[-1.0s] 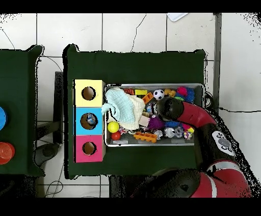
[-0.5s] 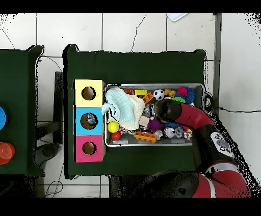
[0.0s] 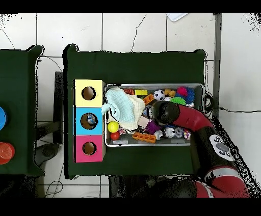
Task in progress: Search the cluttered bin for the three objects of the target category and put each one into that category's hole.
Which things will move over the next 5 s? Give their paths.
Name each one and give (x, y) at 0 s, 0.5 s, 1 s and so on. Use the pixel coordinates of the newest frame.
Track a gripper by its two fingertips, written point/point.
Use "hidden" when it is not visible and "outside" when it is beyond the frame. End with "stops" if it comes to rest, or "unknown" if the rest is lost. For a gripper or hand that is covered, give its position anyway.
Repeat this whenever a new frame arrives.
gripper: (153, 111)/(155, 111) (153, 117)/(154, 117) (151, 122)/(152, 122) (146, 121)/(147, 121) (126, 117)/(126, 116) (107, 117)/(108, 117) (105, 118)/(105, 118) (104, 120)/(104, 119) (93, 122)/(93, 122) (89, 122)/(98, 121) (95, 119)/(104, 118)

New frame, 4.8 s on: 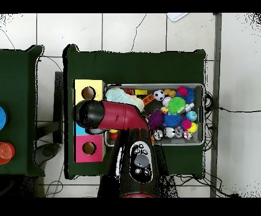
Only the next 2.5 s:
gripper: (94, 121)/(103, 119) (100, 118)/(109, 117) (120, 116)/(120, 116) (104, 117)/(104, 117) (97, 120)/(97, 120) (99, 119)/(99, 119)

